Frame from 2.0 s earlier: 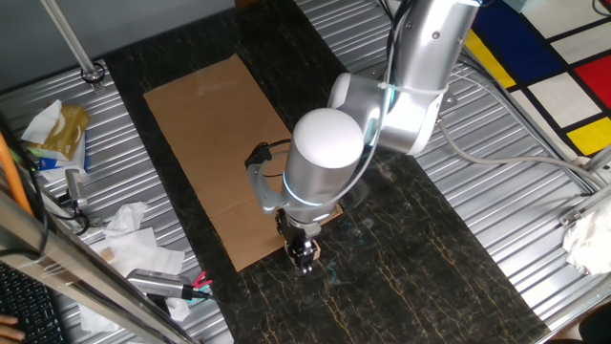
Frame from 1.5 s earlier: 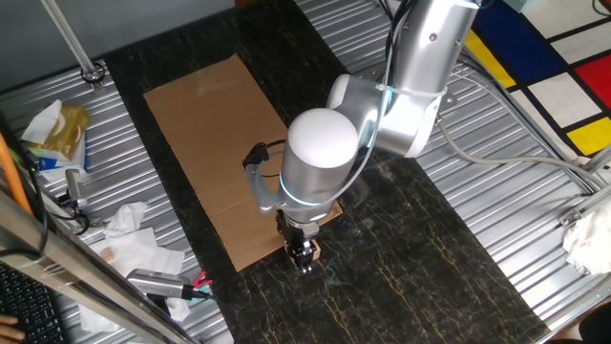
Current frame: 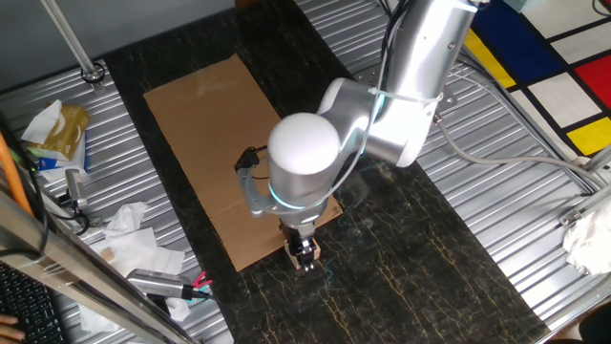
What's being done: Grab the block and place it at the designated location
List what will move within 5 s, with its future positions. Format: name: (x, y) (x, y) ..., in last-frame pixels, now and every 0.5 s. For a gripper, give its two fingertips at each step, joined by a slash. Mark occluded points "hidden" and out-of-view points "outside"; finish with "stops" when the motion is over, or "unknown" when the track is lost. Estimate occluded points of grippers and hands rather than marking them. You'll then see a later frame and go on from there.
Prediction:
wooden block: (303, 253) (303, 253) (303, 253) (303, 253) (303, 253) (303, 253) (302, 253) (300, 251) (295, 246) (291, 229) (286, 213)
gripper: (302, 262)/(288, 232) (302, 262)/(288, 232) (302, 264)/(288, 233) (302, 264)/(289, 233) (303, 264)/(289, 233) (301, 260)/(291, 238) (300, 260)/(290, 239) (298, 258)/(288, 236) (290, 245)/(279, 224) (289, 229)/(278, 208) (283, 217)/(272, 197)

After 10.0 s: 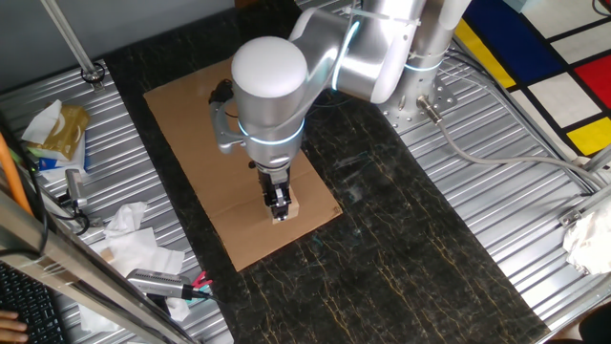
wooden block: (283, 207) (283, 207) (283, 207) (281, 196) (275, 186) (265, 174) (258, 163) (255, 159) stops
gripper: (278, 213)/(271, 191) (278, 213)/(271, 191) (278, 213)/(271, 191) (276, 204)/(270, 182) (269, 193)/(263, 172) (261, 179)/(253, 158) (255, 166)/(246, 147) (252, 160)/(243, 141) stops

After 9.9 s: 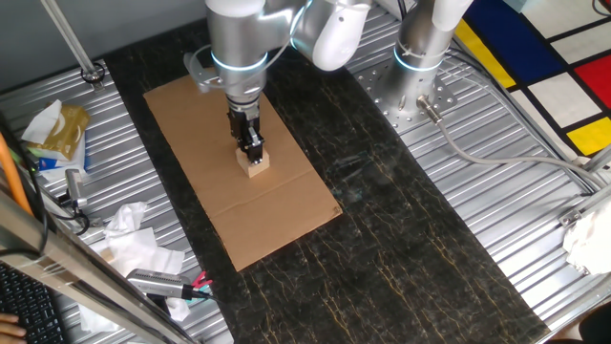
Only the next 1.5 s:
gripper: (252, 164)/(242, 148) (252, 164)/(241, 147) (253, 160)/(237, 138) (249, 153)/(237, 135)

